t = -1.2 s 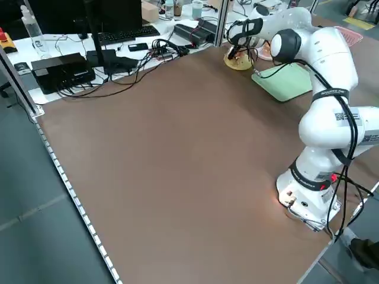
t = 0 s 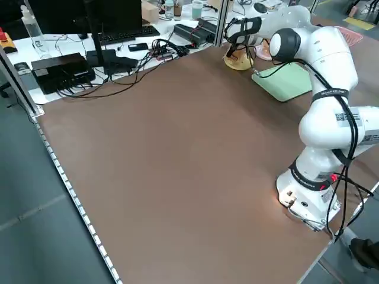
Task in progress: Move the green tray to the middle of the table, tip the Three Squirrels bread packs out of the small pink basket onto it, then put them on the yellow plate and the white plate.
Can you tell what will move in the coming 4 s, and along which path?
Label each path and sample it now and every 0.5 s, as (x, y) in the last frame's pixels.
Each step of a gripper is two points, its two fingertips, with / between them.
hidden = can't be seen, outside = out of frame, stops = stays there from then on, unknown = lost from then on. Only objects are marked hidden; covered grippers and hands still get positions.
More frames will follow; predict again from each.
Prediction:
black robot gripper: (228, 57)/(239, 57) (227, 57)/(239, 57) (226, 57)/(240, 57) (226, 57)/(240, 57) (227, 54)/(241, 54) (226, 48)/(240, 48) (214, 31)/(227, 32) (206, 21)/(220, 22) outside

